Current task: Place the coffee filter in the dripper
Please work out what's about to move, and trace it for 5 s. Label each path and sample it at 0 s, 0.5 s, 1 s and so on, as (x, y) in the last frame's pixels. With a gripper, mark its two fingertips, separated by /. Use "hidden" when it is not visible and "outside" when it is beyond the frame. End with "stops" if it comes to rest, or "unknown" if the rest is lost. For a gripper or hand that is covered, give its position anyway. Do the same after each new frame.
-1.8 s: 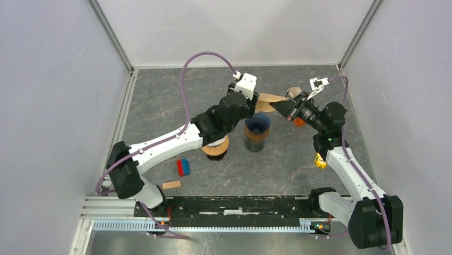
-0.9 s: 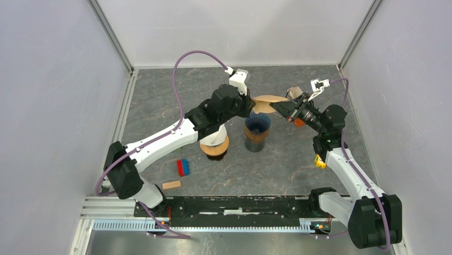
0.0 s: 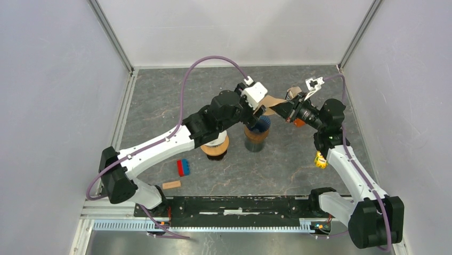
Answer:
brown paper coffee filter: (270, 105) hidden (266, 105) (266, 104) (266, 103) (266, 102) (268, 109) (269, 118) (268, 123) stops
robot's left gripper: (251, 98)/(263, 111) (261, 104)/(265, 109) (266, 100)/(266, 100) (263, 101)/(263, 101) (262, 100)/(262, 100) (261, 100)/(261, 100) (260, 96)/(260, 96) (261, 113)/(261, 113) (264, 118)/(264, 118) stops
robot's right gripper: (270, 105)/(270, 105) (267, 109)/(267, 109) (265, 110)/(265, 110) (269, 105)/(269, 105) (272, 107)/(272, 107) (270, 103)/(277, 102) (278, 104)/(288, 94) (284, 134)/(289, 115) (276, 138)/(276, 118) (267, 142)/(265, 127) (264, 137)/(263, 125)

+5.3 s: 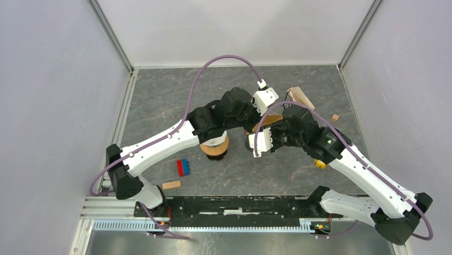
robot's left gripper: (264, 118)/(264, 118) (259, 117)/(259, 117) (256, 115)/(256, 115) (255, 113)/(255, 113) (255, 114)/(255, 114) (254, 114)/(254, 114) (251, 113)/(252, 115) (247, 108)/(254, 117) stops
robot's right gripper: (264, 133)/(263, 127) (261, 131)/(261, 131) (260, 131)/(260, 131) (260, 131)/(260, 131) (260, 134)/(261, 129) (260, 138)/(261, 127) (260, 139)/(260, 128) (258, 140)/(259, 129) stops

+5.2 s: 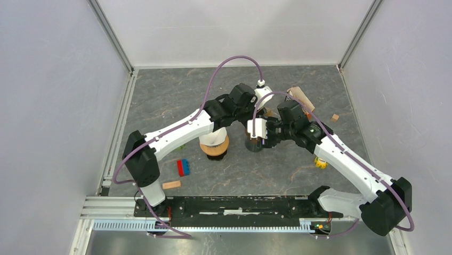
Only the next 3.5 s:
robot's left gripper: (244, 105)/(254, 118) (243, 100)/(255, 116) (239, 96)/(252, 111) (238, 97)/(251, 112) (239, 97)/(252, 112) (233, 88)/(248, 103) (180, 81)/(201, 87) (167, 83)/(189, 88)
robot's right gripper: (258, 142)/(258, 127) (258, 140)/(258, 124) (258, 146)/(258, 131) (258, 148)/(257, 132) (258, 142)/(258, 124) (266, 131)/(270, 110) (281, 94)/(300, 77) (286, 91)/(307, 77)

